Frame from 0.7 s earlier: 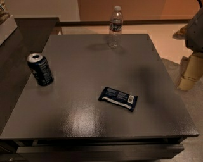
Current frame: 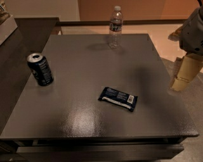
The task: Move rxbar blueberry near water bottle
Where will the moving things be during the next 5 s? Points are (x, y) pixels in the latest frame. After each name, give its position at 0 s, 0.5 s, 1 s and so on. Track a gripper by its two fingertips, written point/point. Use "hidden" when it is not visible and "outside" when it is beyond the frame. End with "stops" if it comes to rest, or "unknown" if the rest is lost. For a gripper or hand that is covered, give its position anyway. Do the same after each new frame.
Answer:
dark blue RXBAR snack bar: (118, 99) (118, 99) (118, 99) (118, 99) (118, 99) (118, 99) (118, 99) (118, 99) (120, 96) (124, 88) (128, 75)
robot gripper: (172, 93)/(169, 38) (151, 101)/(154, 47) (134, 110)/(139, 58) (126, 115)/(134, 66) (122, 119)/(131, 71) (120, 121)/(129, 74) (119, 117)/(126, 81) (118, 109)/(122, 87) (121, 102)/(124, 86) (125, 94)/(128, 81) (129, 80)/(132, 69)

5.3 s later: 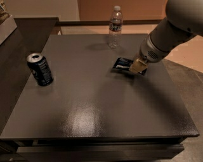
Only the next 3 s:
dark blue RXBAR snack bar: (130, 66) (131, 58) (130, 52) (128, 49) (128, 49) (126, 52) (127, 54)
robot gripper: (131, 71)/(134, 61) (131, 62)/(134, 54) (130, 56)/(132, 49) (128, 53)/(130, 46) (127, 52)/(130, 45) (125, 56)/(130, 43) (122, 61)/(131, 40)

